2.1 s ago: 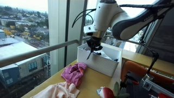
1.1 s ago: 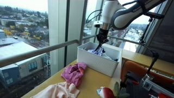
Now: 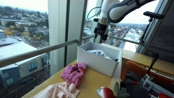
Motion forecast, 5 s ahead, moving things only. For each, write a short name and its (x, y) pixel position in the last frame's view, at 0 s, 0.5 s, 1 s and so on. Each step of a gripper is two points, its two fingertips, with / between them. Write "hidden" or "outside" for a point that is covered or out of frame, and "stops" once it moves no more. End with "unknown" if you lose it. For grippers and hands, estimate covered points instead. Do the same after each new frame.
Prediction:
gripper: (96, 38)/(101, 43) (94, 31)/(100, 36) (86, 39)/(94, 45) (82, 51)/(91, 58) (80, 63)/(89, 69) (76, 71)/(85, 78) (74, 73)/(80, 78) (78, 73)/(79, 74) (77, 70)/(81, 73) (75, 70)/(83, 77) (76, 76)/(80, 80)

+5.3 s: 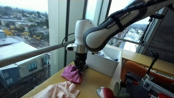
bright pink shirt: (73, 73) (79, 63) (84, 52) (89, 43) (92, 36) (95, 32) (96, 33) (97, 37) (95, 41) (94, 44) (96, 49)
gripper: (79, 74)/(80, 75) (84, 57)/(84, 57) (92, 33)/(92, 34) (98, 19)/(99, 19) (99, 16)/(100, 16) (103, 8)/(103, 8) (102, 12)/(102, 12) (101, 20)/(101, 20) (100, 29)/(100, 29) (101, 34)/(101, 34) (100, 33)/(103, 35)

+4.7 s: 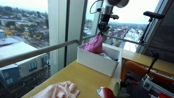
bright pink shirt: (95, 45) (97, 51) (97, 52) (97, 52) (97, 52) (97, 52) hidden hidden (97, 52) stops
pale peach garment: (57, 93) (57, 93) (57, 93) (57, 93) (57, 93) (57, 93) (56, 93) (62, 87) (70, 78) (80, 59) (90, 37)
gripper: (101, 35)/(102, 36) (101, 27)/(105, 29) (92, 26)/(101, 29) (70, 46)/(82, 53) (52, 78)/(63, 91) (49, 96)/outside outside (63, 85)/(66, 89) (77, 58)/(77, 58) (85, 34)/(85, 35) (95, 9)/(95, 9)

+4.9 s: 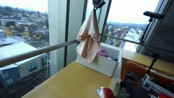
pale peach garment: (89, 39) (97, 22) (98, 26) (97, 36) (98, 41) (99, 46) (100, 49) stops
gripper: (94, 13)/(94, 13) outside (103, 3)/(103, 3) (102, 18)/(102, 18) (102, 27)/(102, 27) (106, 35)/(106, 35) (106, 36)/(110, 37) (105, 30)/(115, 32) (103, 43)/(113, 48) (103, 61)/(116, 70) (106, 70)/(119, 81)

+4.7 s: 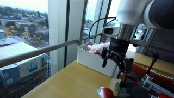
red plush radish with green leaves: (111, 93) (111, 93) (111, 93) (111, 93) (110, 94) (107, 80) (104, 63) (106, 34) (112, 26) (109, 41) (109, 50)
gripper: (104, 67)/(118, 77) (106, 72)/(120, 83) (105, 79)/(117, 91) (105, 88)/outside (103, 91)/outside (102, 89)/(105, 93) (99, 64)/(100, 65) (102, 29)/(102, 30) (109, 22)/(110, 22) (106, 37)/(107, 37) (105, 47)/(106, 47)

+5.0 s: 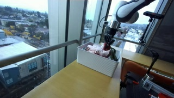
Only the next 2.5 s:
gripper: (105, 47)/(106, 47) (104, 51)/(106, 52) (102, 44)/(106, 48) (100, 34)/(105, 38) (95, 36)/(103, 42) (94, 40)/(105, 48)

